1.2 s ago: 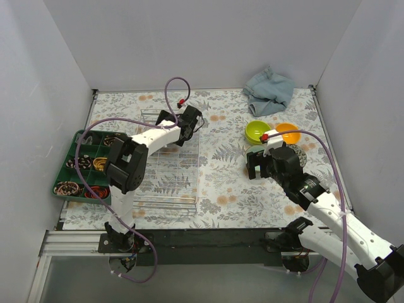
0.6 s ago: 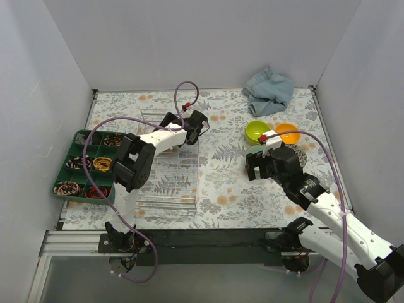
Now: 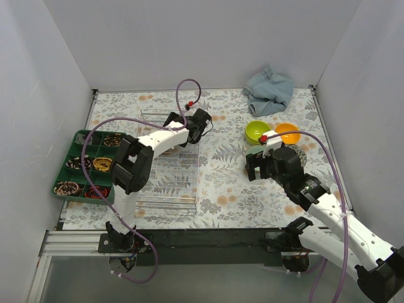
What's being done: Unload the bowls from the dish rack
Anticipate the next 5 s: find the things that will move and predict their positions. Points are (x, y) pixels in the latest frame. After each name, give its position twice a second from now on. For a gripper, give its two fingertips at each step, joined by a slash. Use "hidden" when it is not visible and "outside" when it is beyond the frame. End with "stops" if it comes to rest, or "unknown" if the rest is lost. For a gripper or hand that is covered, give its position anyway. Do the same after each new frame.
blue and white patterned bowl: hidden hidden (168, 121) (190, 126) (213, 135) (217, 137) (230, 139) (270, 145) (289, 149) (290, 155) (291, 157)
robot's left gripper: (158, 132)/(171, 139) (158, 123)/(174, 127) (161, 115)/(178, 112) (186, 126)/(199, 122) (201, 131)/(208, 127) (205, 135)/(210, 130) (196, 134)/(208, 130) (156, 126)/(178, 122) (146, 123)/(170, 121) stops
robot's right gripper: (246, 166)/(266, 157) (243, 166)/(262, 157) (232, 161)/(249, 151) (225, 148)/(242, 139) (223, 138)/(239, 133) (220, 136)/(226, 134) (236, 136)/(236, 136) (285, 150)/(285, 150) (300, 156)/(300, 156) (298, 163)/(299, 164) (292, 154)/(308, 166)

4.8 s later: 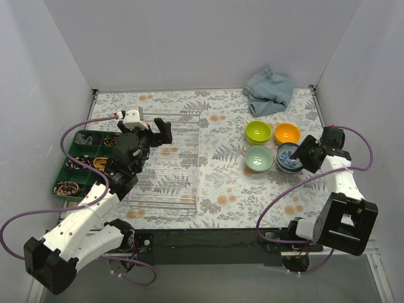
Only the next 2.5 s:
robot's left gripper: (145, 123)/(170, 122) (145, 123)/(170, 121) (121, 137)/(146, 131) (104, 159)/(127, 154) (91, 173)/(111, 165) (89, 174)/(108, 165)
robot's right gripper: (292, 157)/(302, 165) (293, 146)/(313, 156) (291, 142)/(317, 145) (298, 157)/(325, 159) (294, 160)/(321, 162) (293, 161)/(319, 162)

